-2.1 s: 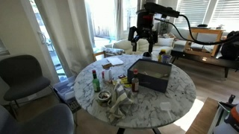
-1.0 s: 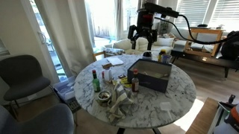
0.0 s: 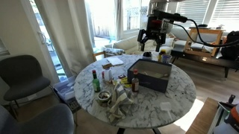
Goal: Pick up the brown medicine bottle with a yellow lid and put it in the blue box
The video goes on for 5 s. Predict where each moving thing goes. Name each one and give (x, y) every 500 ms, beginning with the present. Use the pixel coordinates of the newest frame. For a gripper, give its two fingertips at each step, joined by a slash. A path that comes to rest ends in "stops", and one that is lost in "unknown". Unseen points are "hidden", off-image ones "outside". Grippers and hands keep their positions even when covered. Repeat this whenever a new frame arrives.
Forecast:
gripper: (157, 52)/(143, 51) (171, 49)/(156, 48) (172, 49)/(157, 48) (175, 44)/(161, 41) (178, 46)/(164, 44) (181, 43)/(168, 41) (182, 43)/(169, 40) (183, 42)/(170, 39) (193, 43)/(181, 40) (193, 42)/(181, 40) (190, 48)/(178, 46)

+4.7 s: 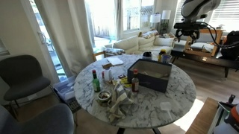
gripper: (192, 44)/(180, 42) (188, 49)/(177, 47) (190, 47)/(179, 45) (188, 46)/(178, 45) (175, 44)/(166, 42) (171, 48)/(163, 45) (171, 50)/(163, 48) (168, 51)/(161, 48) (167, 52)/(160, 49) (166, 52)/(161, 51) (167, 50)/(162, 49)

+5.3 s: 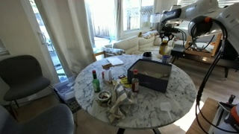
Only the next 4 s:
brown medicine bottle with yellow lid: (164, 48) (158, 36) (156, 34) (152, 38) (151, 42) (149, 48) (147, 57) (145, 62) (144, 66)
gripper: (168, 43)/(163, 42) (163, 31)/(157, 30) (160, 27)/(155, 26) (157, 31)/(152, 30) (155, 34)/(150, 33) (151, 44)/(146, 44) (149, 52)/(144, 52) (148, 54)/(143, 54) (150, 52)/(142, 52)

